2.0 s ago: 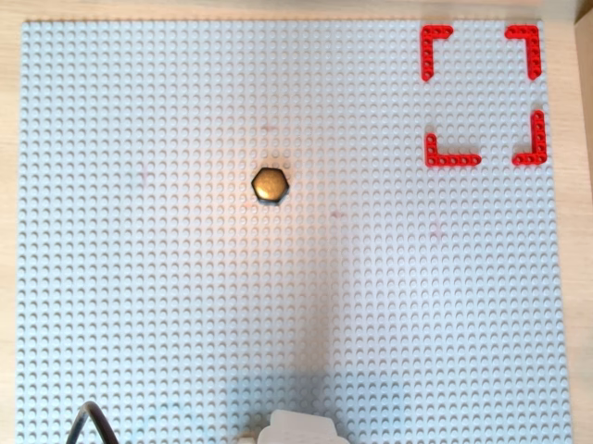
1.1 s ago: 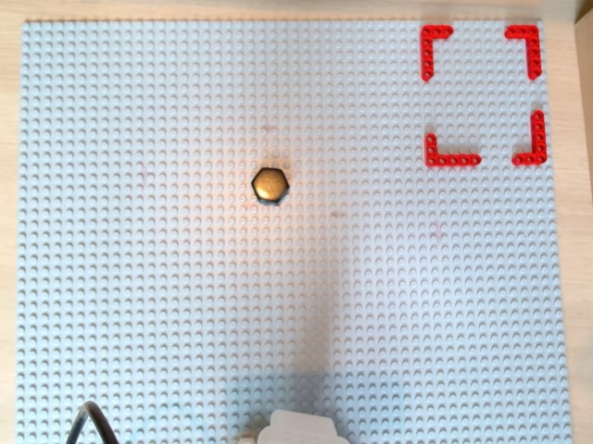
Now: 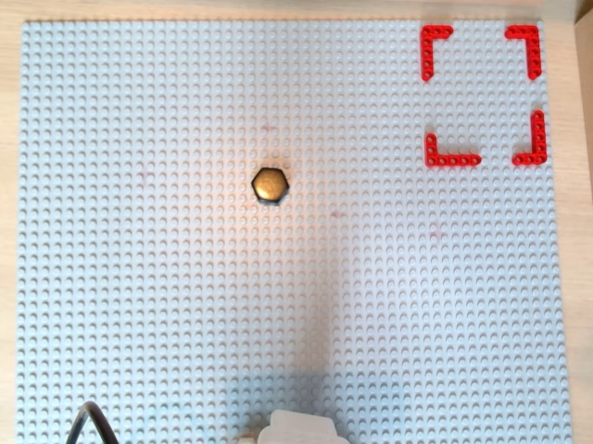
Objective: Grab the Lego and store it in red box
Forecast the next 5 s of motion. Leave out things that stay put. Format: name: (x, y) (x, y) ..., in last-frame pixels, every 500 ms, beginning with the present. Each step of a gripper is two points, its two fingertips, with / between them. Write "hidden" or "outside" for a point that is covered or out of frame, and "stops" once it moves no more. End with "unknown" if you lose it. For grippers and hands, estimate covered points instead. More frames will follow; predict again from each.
white robot gripper: outside (315, 410)/(305, 409) (263, 289)/(248, 291) (230, 186)/(209, 191) (239, 160)/(213, 166) (276, 181)/(233, 188) (297, 186)/(246, 193) (290, 185)/(241, 191) (288, 183)/(248, 189) (303, 178)/(271, 181) (388, 154)/(358, 149)

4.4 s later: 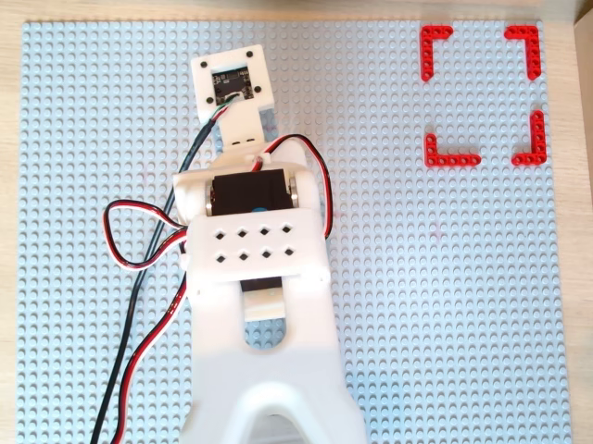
white robot gripper: (286, 182)/(254, 188) (371, 159)/(341, 156) (457, 136)/(428, 124) (503, 119)/(475, 102) (490, 112)/(461, 95) (480, 106)/(450, 90) outside outside outside outside outside

